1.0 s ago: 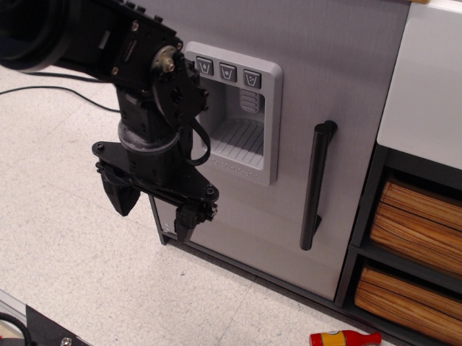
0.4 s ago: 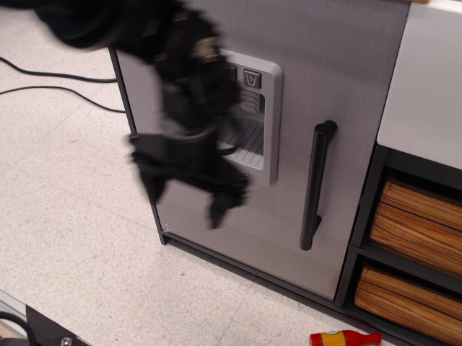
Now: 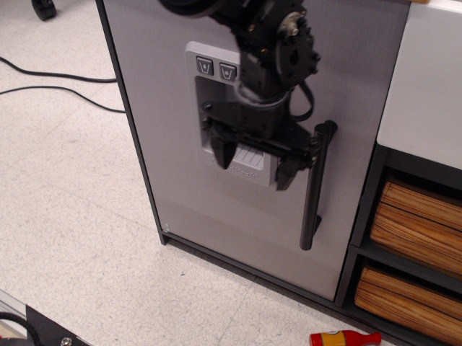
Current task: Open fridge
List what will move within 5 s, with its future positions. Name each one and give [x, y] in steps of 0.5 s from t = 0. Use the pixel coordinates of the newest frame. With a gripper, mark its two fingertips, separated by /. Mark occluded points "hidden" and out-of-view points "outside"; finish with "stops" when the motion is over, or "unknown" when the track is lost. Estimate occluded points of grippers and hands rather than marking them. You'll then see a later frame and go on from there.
gray fridge door with black handle: [251, 133] [251, 133] [251, 133] [241, 141] [232, 150] [231, 151] [230, 151] [230, 151] [230, 151] [225, 153] [201, 163]
black robot gripper: [224, 169]/[281, 190] [276, 148]/[333, 170] [304, 141]/[353, 160] [279, 163]/[314, 177] [255, 185]/[274, 195] [243, 213]/[282, 235] [230, 241]/[290, 275] [302, 233]/[361, 269] [354, 215]/[416, 245] [324, 180]/[383, 206] [274, 182]/[330, 207]

